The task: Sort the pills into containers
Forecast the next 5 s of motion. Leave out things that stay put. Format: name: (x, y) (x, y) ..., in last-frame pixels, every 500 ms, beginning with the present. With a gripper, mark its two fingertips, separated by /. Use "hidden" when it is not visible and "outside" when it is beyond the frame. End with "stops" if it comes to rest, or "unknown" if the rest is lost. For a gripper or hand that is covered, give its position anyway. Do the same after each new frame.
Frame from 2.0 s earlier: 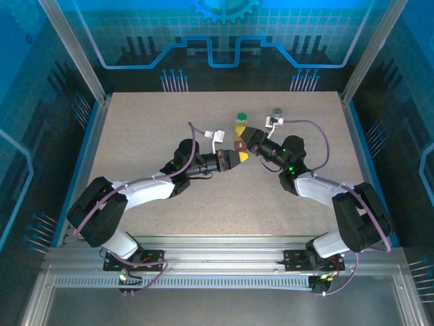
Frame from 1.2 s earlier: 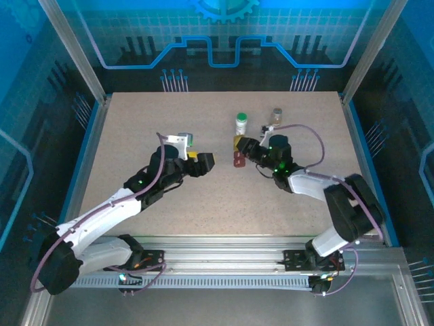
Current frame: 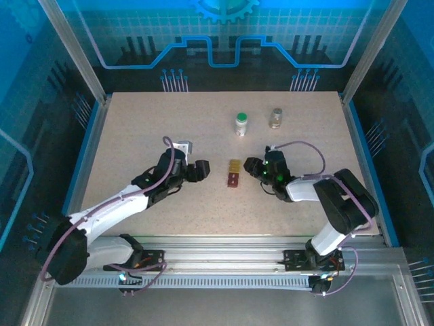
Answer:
robot's left gripper: (190, 165)/(206, 165) (214, 170)/(230, 173) (226, 169)/(242, 172) (226, 172)/(239, 177) (230, 173)/(239, 177) (229, 169)/(241, 176) (228, 171)/(240, 177) (224, 171)/(237, 175) (225, 172)/(238, 177) (226, 176)/(238, 181) (227, 178)/(236, 182)
robot's right gripper: (246, 162)/(252, 165) (245, 140)/(253, 141) (253, 154)/(262, 156) (252, 152)/(260, 154) (252, 154)/(259, 155) (249, 155)/(256, 156) (241, 160)/(247, 161) (240, 166)/(245, 167) stops

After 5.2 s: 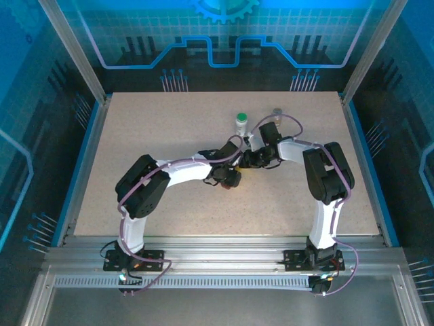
red and yellow pill organizer: (233, 176) (229, 173) (225, 170) (227, 170) (230, 170) (231, 170) (231, 170) (231, 170) (231, 170) (231, 170) hidden
white pill bottle with green cap: (241, 124) (241, 124) (241, 124) (241, 124) (241, 124) (242, 124) (242, 125) (242, 125) (226, 140) (213, 167) (212, 175)
robot's left gripper: (225, 177)/(234, 180) (222, 175)/(231, 176) (209, 165)/(220, 164) (205, 168)/(217, 167) (198, 154)/(211, 153) (176, 161)/(192, 163) (175, 165)/(191, 168) (176, 166)/(192, 169) (198, 167)/(209, 179) (207, 169)/(214, 187) (214, 175)/(218, 193)
robot's right gripper: (238, 166)/(242, 166) (237, 164)/(240, 164) (235, 163)/(239, 163) (236, 164)/(240, 163) (242, 162)/(249, 163) (243, 118)/(257, 116) (235, 121)/(249, 116) (237, 126)/(247, 123) (215, 138)/(220, 127) (213, 176)/(211, 163) (212, 183)/(210, 170)

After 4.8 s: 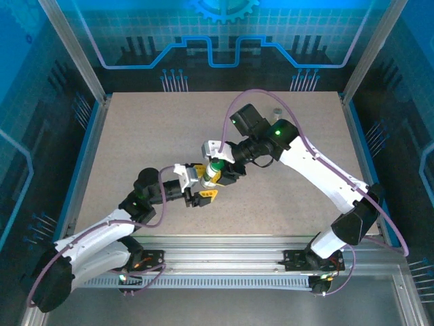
white pill bottle with green cap: (212, 174) (212, 176) (213, 178) (212, 167) (206, 155) (205, 155) (208, 156) (212, 158) (217, 159) (222, 158) (224, 161)
robot's left gripper: (211, 172)/(217, 191) (215, 178)/(219, 194) (216, 179)/(219, 192) (210, 168)/(216, 179) (203, 157)/(213, 166) (204, 158)/(213, 166) (205, 157)/(216, 165) (209, 159)/(219, 167) (214, 160)/(223, 169) (219, 160)/(228, 169) (220, 163)/(228, 172)
robot's right gripper: (213, 181)/(210, 168) (213, 186)/(210, 173) (214, 187)/(210, 172) (223, 164)/(227, 144) (216, 140)/(231, 136) (203, 141)/(217, 139) (204, 144)/(217, 144) (210, 144)/(218, 143) (217, 144)/(226, 141) (216, 141)/(226, 137) (213, 138)/(223, 134)

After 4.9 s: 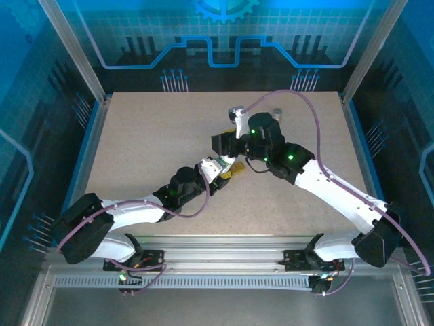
white pill bottle with green cap: (224, 161) (222, 162) (220, 162) (222, 164) (223, 168) (222, 170) (219, 171) (219, 170) (223, 168) (224, 169) (221, 169)
robot's left gripper: (220, 163)/(228, 172) (215, 168)/(223, 177) (214, 167)/(222, 177) (217, 169)/(225, 178) (217, 172)/(225, 182) (216, 175)/(224, 184) (212, 176)/(220, 185) (209, 178)/(217, 187) (212, 174)/(219, 183) (213, 175)/(220, 184) (208, 176)/(213, 186)
robot's right gripper: (212, 139)/(222, 135) (238, 140)/(250, 138) (241, 150)/(253, 149) (230, 146)/(242, 145) (221, 154)/(234, 150) (221, 156)/(234, 150) (229, 149)/(242, 144) (250, 153)/(264, 150) (247, 164)/(260, 159) (251, 162)/(264, 158) (252, 161)/(264, 157)

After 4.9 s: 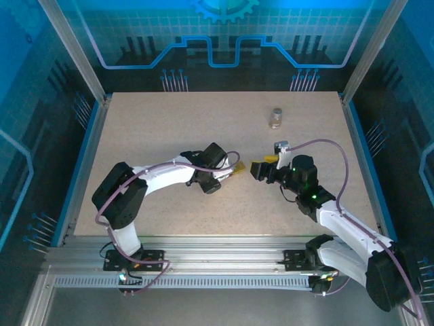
red and yellow pill organizer: (231, 170) (231, 170) (231, 170) (231, 170) (231, 170) (229, 170) (229, 170) (228, 170) (227, 172) (223, 173) (220, 173)
robot's left gripper: (208, 177)/(213, 187) (204, 174)/(209, 184) (206, 171)/(209, 182) (207, 172)/(210, 183) (205, 171)/(209, 182) (204, 166)/(205, 178) (204, 164)/(202, 176) (203, 164)/(201, 175) (202, 166)/(200, 177) (198, 165)/(196, 177) (196, 163)/(194, 175)
robot's right gripper: (251, 162)/(264, 158) (252, 162)/(264, 158) (252, 161)/(265, 157) (252, 161)/(265, 157) (252, 161)/(265, 157) (253, 161)/(266, 157) (253, 162)/(266, 158) (253, 163)/(266, 159) (258, 168)/(270, 162) (257, 186)/(268, 180) (255, 186)/(266, 180)

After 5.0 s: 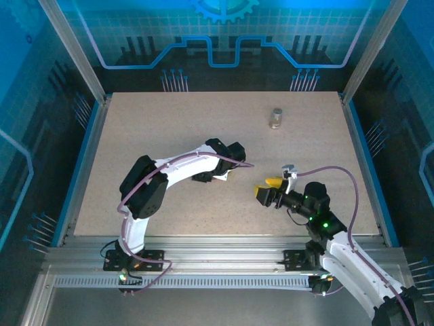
white pill bottle with green cap: hidden hidden hidden hidden hidden hidden (209, 169) (215, 169) (222, 167) (229, 161) (235, 156)
robot's left gripper: (196, 163)/(194, 175) (187, 166)/(186, 177) (190, 166)/(188, 177) (188, 169)/(186, 180) (188, 165)/(187, 177) (189, 169)/(190, 181) (190, 173)/(195, 184) (214, 172)/(219, 184) (223, 175)/(226, 188) (224, 176)/(226, 190) (212, 158)/(224, 182)
robot's right gripper: (255, 186)/(266, 180) (255, 186)/(266, 180) (255, 186)/(266, 180) (255, 187)/(265, 181) (255, 187)/(266, 181) (255, 186)/(266, 181) (255, 186)/(266, 181) (242, 169)/(247, 161) (220, 177)/(219, 161) (218, 182)/(217, 169) (232, 156)/(238, 147)

